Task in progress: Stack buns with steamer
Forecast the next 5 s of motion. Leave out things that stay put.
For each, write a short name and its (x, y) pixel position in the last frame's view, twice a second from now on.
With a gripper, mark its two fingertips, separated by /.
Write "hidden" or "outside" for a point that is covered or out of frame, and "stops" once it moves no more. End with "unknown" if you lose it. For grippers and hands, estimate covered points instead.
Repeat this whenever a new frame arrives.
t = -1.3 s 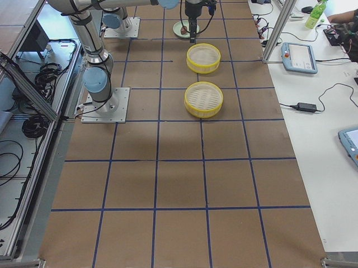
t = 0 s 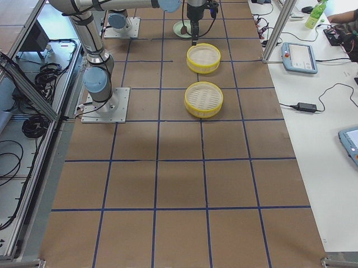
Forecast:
yellow steamer basket: (204, 99) (204, 99) (204, 99) (204, 99) (204, 99) (204, 99) (205, 89) (208, 72) (211, 57) (208, 50) (206, 48)
white bun: (187, 26) hidden hidden (197, 30) (204, 41) (210, 53) hidden hidden hidden hidden hidden
left gripper: outside (195, 27)/(197, 24) (195, 28)/(198, 25) (196, 31)/(199, 28) (197, 36)/(204, 35) (198, 42)/(210, 42) (196, 38)/(208, 39) (192, 30)/(203, 31) (189, 24)/(197, 24) (187, 24)/(193, 24) (189, 27)/(194, 26)
right gripper: (194, 45)/(194, 41) (204, 73)/(204, 69) (207, 94)/(208, 89) (206, 110)/(208, 105) (205, 113)/(206, 108) (204, 114)/(205, 110) (205, 102)/(205, 99) (207, 85)/(207, 82) (208, 68)/(209, 65) (203, 58)/(204, 56) (201, 56)/(203, 54)

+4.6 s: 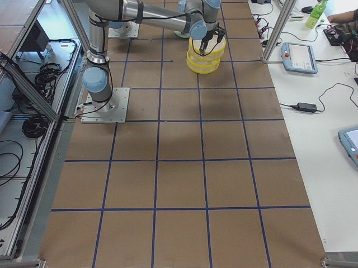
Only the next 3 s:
left gripper: (187, 25)/(192, 23) (190, 28)/(195, 27) (194, 31)/(199, 30) (198, 35)/(203, 34) (197, 31)/(204, 30) (196, 27)/(205, 27) outside
right gripper: (202, 55)/(203, 53) (201, 57)/(202, 54) (200, 58)/(202, 56) (200, 60)/(201, 57) (203, 62)/(204, 58) (203, 58)/(204, 54) (192, 39)/(192, 35)

